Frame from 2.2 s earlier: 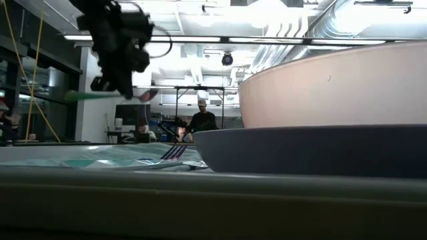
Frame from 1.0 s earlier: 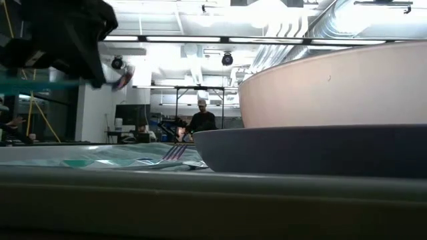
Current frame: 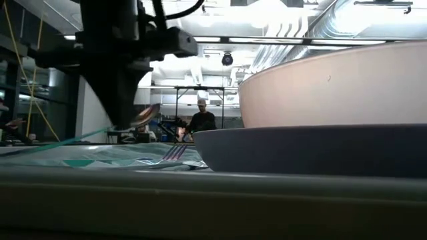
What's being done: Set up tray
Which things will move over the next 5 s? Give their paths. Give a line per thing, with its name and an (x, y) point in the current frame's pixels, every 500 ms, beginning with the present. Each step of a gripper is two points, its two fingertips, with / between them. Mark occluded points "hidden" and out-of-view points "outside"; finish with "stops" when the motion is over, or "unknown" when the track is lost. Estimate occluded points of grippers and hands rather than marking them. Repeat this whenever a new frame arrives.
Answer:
iridescent spoon: (76, 138) (74, 137) (77, 143) (83, 155) (92, 157) (100, 157) stops
metal table knife: (120, 165) (120, 165) (118, 165) (115, 165) (115, 165) (115, 165) (115, 165) (115, 165) (110, 163) (106, 162) (116, 160)
robot's left gripper: (125, 128)/(126, 128) (112, 130)/(113, 130) (119, 149)/(120, 149) (110, 154)/(111, 154) (108, 151)/(119, 153) (150, 142)/(163, 141) (152, 151)/(164, 149) (163, 149)/(175, 146) (163, 162)/(175, 160) (152, 166)/(158, 165) (171, 157)/(172, 157)

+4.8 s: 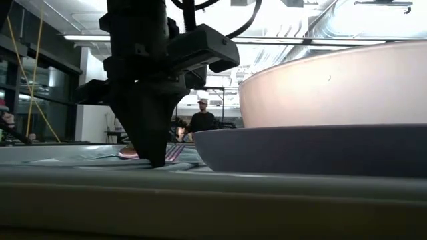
metal table knife: (110, 163) (125, 155) (140, 147) (133, 145) (127, 160) (129, 161) (128, 152) (114, 154) (102, 155) (106, 155) (109, 155)
iridescent fork: (143, 160) (143, 160) (143, 160) (143, 160) (134, 160) (131, 160) (128, 160) stops
robot's left gripper: (159, 165)/(160, 165) (186, 137)/(187, 137) (185, 138)/(186, 138) (177, 144)/(178, 144) (161, 161)/(162, 161) (165, 153)/(166, 153) (164, 148)/(165, 148) (154, 150)/(155, 150) (142, 153)/(143, 153) (146, 153)/(150, 153) (144, 153)/(155, 152)

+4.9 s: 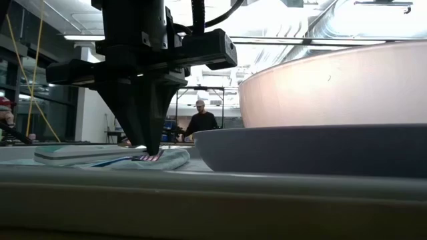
metal table knife: (108, 154) (114, 157) (120, 161) (125, 163) stops
robot's left gripper: (144, 153)/(154, 152) (140, 153)/(156, 152) (155, 143)/(185, 141) (182, 144)/(206, 143) (157, 144)/(176, 147) (163, 143)/(181, 146) (190, 142)/(206, 144) (200, 145)/(215, 145) (196, 151)/(210, 153) (190, 150)/(203, 153) (193, 150)/(206, 153)

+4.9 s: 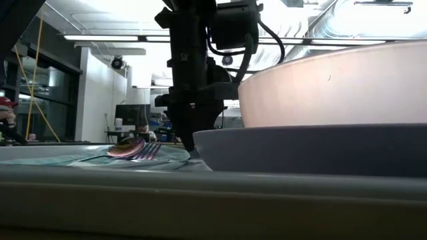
metal table knife: (125, 163) (125, 163) (124, 163) (100, 151) (137, 138) (167, 119) (168, 127) (170, 151) (170, 156) stops
robot's left gripper: (192, 150)/(205, 153) (197, 159)/(211, 162) (191, 160)/(204, 163) (194, 162)/(198, 163) (221, 120)/(222, 120) (235, 85)/(235, 85) (248, 73)/(248, 73) (235, 58)/(235, 58) (189, 100)/(189, 99) (223, 124)/(220, 121) (199, 142)/(194, 140)

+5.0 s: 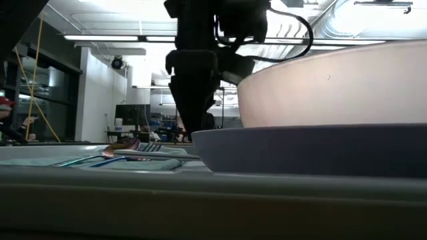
metal table knife: (170, 156) (170, 156) (170, 156) (170, 156) (170, 156) (171, 156) (174, 133) (179, 96) (145, 86) (130, 114) (144, 148)
robot's left gripper: (199, 142)/(194, 140) (207, 144)/(209, 144) (203, 151)/(204, 155) (203, 161)/(202, 166) (205, 162)/(205, 164) (205, 163)/(205, 163) (213, 144)/(213, 144) (205, 96)/(206, 96) (149, 73)/(150, 73) (169, 135)/(170, 135) (184, 143)/(185, 144)

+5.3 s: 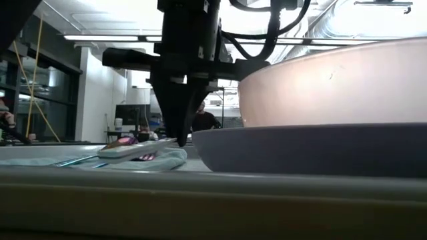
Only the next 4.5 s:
metal table knife: (147, 147) (130, 153) (121, 156) (129, 160) (134, 162) stops
pink bowl: (341, 89) (338, 87) (326, 87) stops
robot's left gripper: (179, 143)/(180, 143) (166, 149)/(167, 149) (158, 153)/(159, 153) (153, 150)/(177, 157) (158, 127)/(186, 133) (188, 51)/(207, 50) (146, 27)/(155, 27) (150, 28)/(150, 23) (151, 43)/(149, 40) (151, 41)/(148, 37)
robot's right gripper: outside outside outside outside outside outside outside outside outside (296, 9)/(296, 9)

